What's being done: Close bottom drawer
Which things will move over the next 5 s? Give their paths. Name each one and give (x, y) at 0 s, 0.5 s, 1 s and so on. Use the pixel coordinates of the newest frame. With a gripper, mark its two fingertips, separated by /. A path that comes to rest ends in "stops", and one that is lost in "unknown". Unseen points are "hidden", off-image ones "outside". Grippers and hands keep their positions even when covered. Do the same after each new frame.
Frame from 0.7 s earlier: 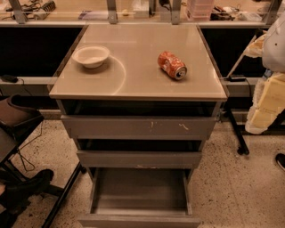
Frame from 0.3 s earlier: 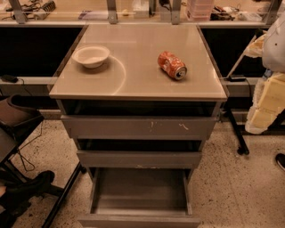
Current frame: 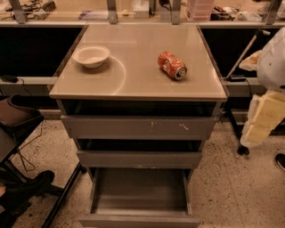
robot gripper with yellow fingers: (247, 144)/(240, 66) (226, 182)/(229, 101) (202, 214)/(215, 139) (192, 225)/(208, 167) (190, 226)/(208, 182) (192, 226)/(210, 194) (195, 226)/(211, 213) (192, 226)/(208, 218) (184, 226)/(201, 219) (180, 226)/(197, 222) outside

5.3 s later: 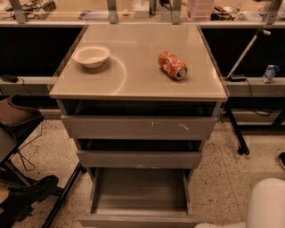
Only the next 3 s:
grey bottom drawer: (139, 199) (139, 194) (139, 189) (140, 184) (140, 179) (140, 178) (140, 175)
robot gripper with yellow fingers: outside (157, 226)/(174, 220) (157, 226)/(174, 215) (156, 226)/(175, 209) (156, 226)/(175, 203) (152, 214)/(172, 193) (151, 199)/(172, 180)

